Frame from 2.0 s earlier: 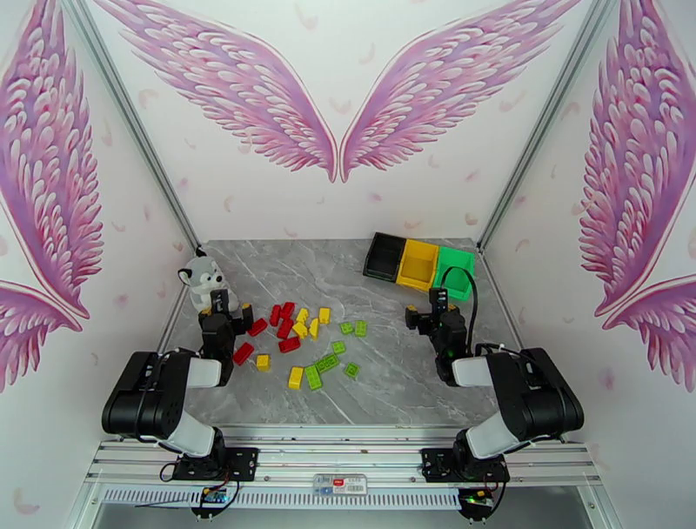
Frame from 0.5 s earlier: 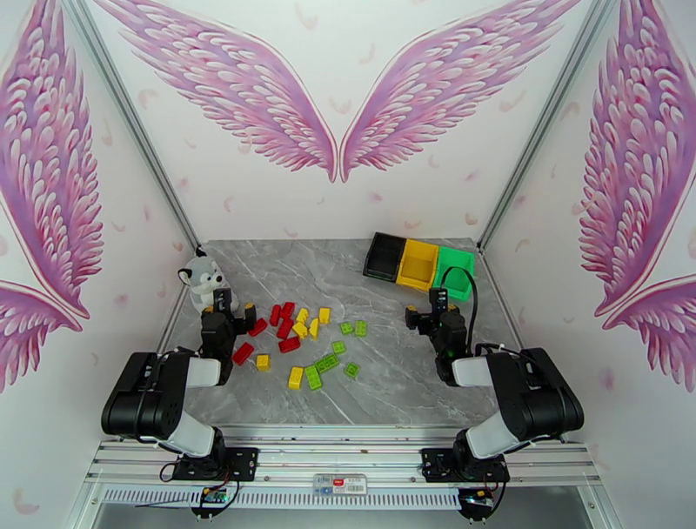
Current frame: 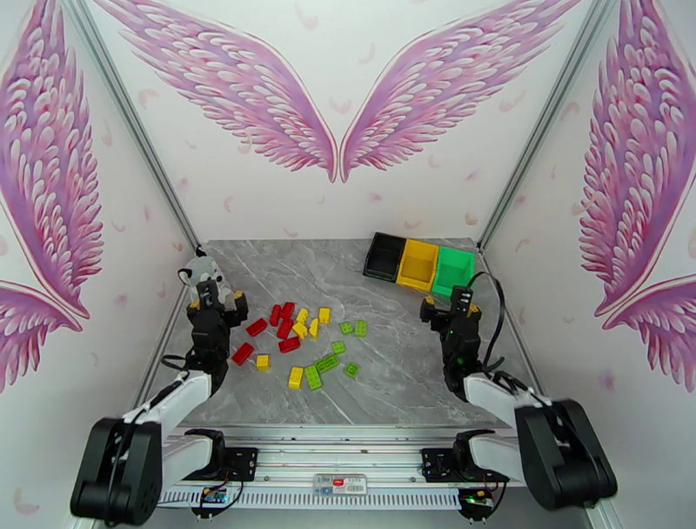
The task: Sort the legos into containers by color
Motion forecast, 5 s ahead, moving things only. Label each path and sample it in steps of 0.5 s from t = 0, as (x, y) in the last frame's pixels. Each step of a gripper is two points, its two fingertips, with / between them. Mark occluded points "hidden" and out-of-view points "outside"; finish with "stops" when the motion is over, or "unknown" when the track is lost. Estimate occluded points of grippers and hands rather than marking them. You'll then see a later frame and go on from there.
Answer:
black bin: (384, 257) (384, 257) (384, 257) (384, 257) (385, 253) (369, 257) (350, 265) (336, 272) (328, 275) stops
yellow bin: (418, 264) (418, 264) (418, 264) (418, 264) (416, 263) (400, 268) (381, 276) (368, 282) (360, 286) stops
green bin: (454, 273) (454, 273) (454, 273) (454, 273) (451, 275) (435, 281) (417, 289) (404, 296) (396, 300) stops
left gripper: (194, 304)/(239, 293) (221, 287)/(254, 278) (262, 304)/(294, 298) (276, 305)/(306, 303) (274, 306)/(304, 307) (274, 307)/(305, 307) (278, 306)/(309, 306) (283, 305)/(313, 305) (282, 306)/(312, 306) (273, 308)/(304, 308) (274, 310)/(306, 309)
right gripper: (428, 298)/(474, 308) (424, 292)/(461, 305) (409, 282)/(438, 288) (420, 268)/(442, 273) (425, 267)/(438, 271) (411, 273)/(418, 276) (392, 282)/(400, 284) (377, 290)/(388, 293) (362, 309)/(378, 311) (350, 343)/(370, 342) (346, 374)/(368, 371)

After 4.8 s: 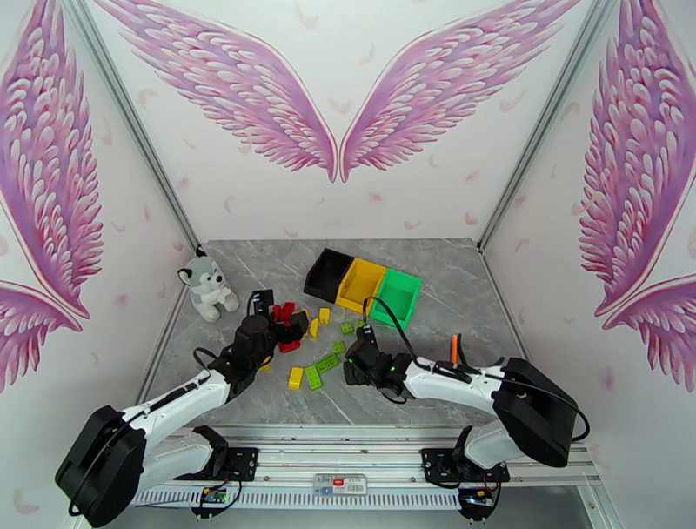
left gripper: (272, 311)/(303, 311) (278, 307)/(309, 306) (286, 304)/(314, 300) (289, 301)/(317, 297) (295, 298)/(323, 294) (298, 297)/(327, 298) (302, 299)/(330, 304) (305, 303)/(333, 308) (287, 309)/(319, 315) (261, 317)/(292, 314) (254, 315)/(283, 308)
right gripper: (347, 370)/(370, 367) (344, 380)/(365, 377) (340, 373)/(360, 370) (343, 372)/(359, 369) (351, 369)/(365, 367) (358, 365)/(372, 363) (384, 328)/(398, 327) (383, 296)/(404, 297) (355, 310)/(379, 309) (325, 346)/(349, 340) (309, 388)/(330, 379)

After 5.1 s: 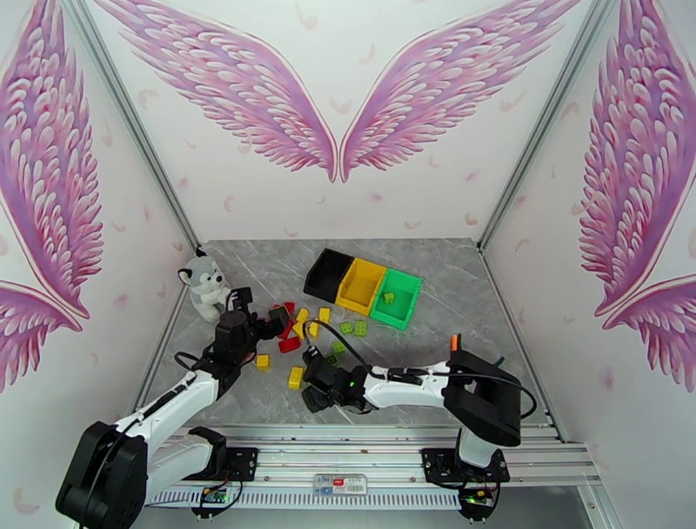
left gripper: (253, 315)/(283, 307) (253, 312)/(283, 305) (262, 312)/(290, 305) (294, 308)/(321, 308) (318, 306)/(344, 306) (322, 305)/(348, 307) (302, 309)/(330, 311) (286, 311)/(315, 313) (276, 311)/(306, 311) (292, 312)/(320, 314) (312, 312)/(339, 315)
right gripper: (307, 396)/(327, 386) (307, 382)/(322, 378) (319, 377)/(332, 373) (358, 348)/(371, 345) (386, 314)/(399, 312) (388, 298)/(407, 298) (352, 329)/(376, 327) (331, 357)/(352, 351) (327, 367)/(345, 359) (353, 344)/(369, 340) (379, 319)/(393, 317)

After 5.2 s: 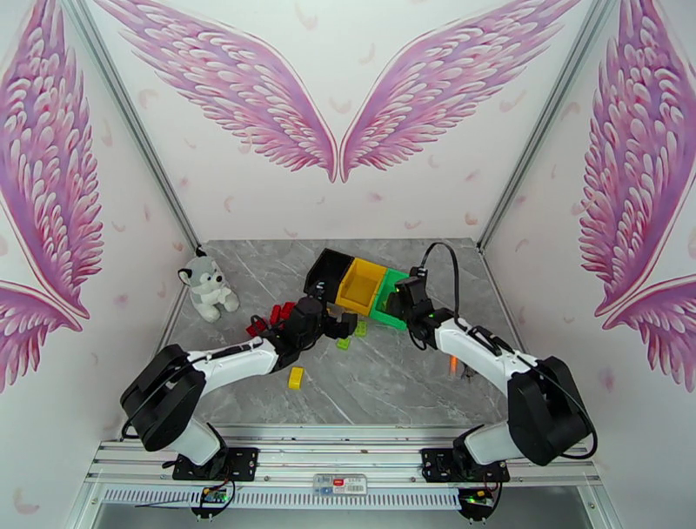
left gripper: (327, 311)/(353, 315) (338, 308)/(364, 313) (328, 307)/(353, 310) (290, 305)/(318, 301) (272, 309)/(301, 305) (269, 311)/(299, 308) (296, 311)/(324, 312) (334, 308)/(359, 312) (341, 306)/(365, 310) (339, 310)/(359, 315) (339, 316)/(356, 321)
right gripper: (389, 304)/(403, 303) (389, 286)/(405, 287) (374, 294)/(397, 296) (336, 334)/(360, 331) (328, 348)/(351, 345) (333, 345)/(350, 342) (356, 332)/(369, 330) (387, 304)/(400, 303) (385, 290)/(403, 290) (369, 310)/(394, 310) (360, 326)/(387, 325)

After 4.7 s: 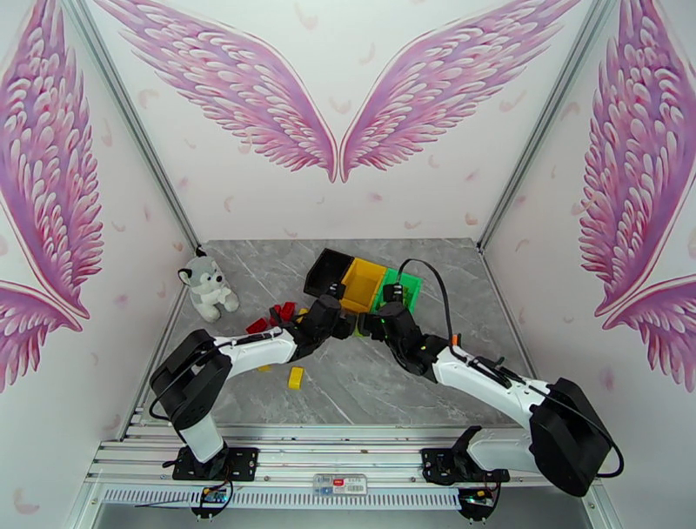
left gripper: (338, 312)/(356, 318) (340, 319)/(356, 324) (340, 324)/(356, 328) (339, 324)/(355, 329) (339, 325)/(354, 329) (337, 328)/(351, 331) (336, 329)/(350, 333) (345, 316)/(359, 320) (368, 295)/(382, 300) (374, 292)/(390, 298) (366, 303)/(384, 309)
right gripper: (361, 322)/(388, 322) (359, 328)/(387, 328) (360, 331)/(389, 330) (365, 329)/(396, 328) (371, 334)/(403, 332) (372, 337)/(405, 335) (374, 343)/(407, 340) (388, 348)/(422, 347) (402, 351)/(437, 353) stops

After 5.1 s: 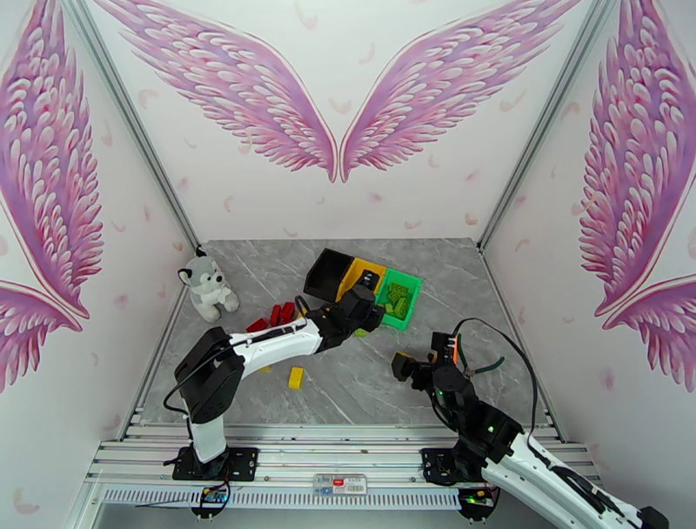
square green lego brick: (360, 328) hidden hidden hidden hidden hidden hidden (381, 300) (401, 283) (398, 294) (397, 295)
left gripper: (364, 305)/(383, 311) (359, 314)/(377, 320) (353, 323)/(372, 329) (353, 325)/(370, 331) (353, 325)/(369, 330) (353, 325)/(368, 330) (348, 329)/(362, 333) (368, 305)/(382, 312) (394, 282)/(408, 288) (386, 292)/(408, 304) (314, 300)/(341, 305)
right gripper: (400, 356)/(435, 357) (396, 355)/(431, 355) (391, 354)/(426, 353) (391, 354)/(426, 353) (392, 354)/(427, 353) (392, 354)/(427, 354) (390, 353)/(425, 352) (392, 350)/(428, 350) (405, 352)/(440, 356) (407, 357)/(443, 360) (368, 369)/(400, 365)

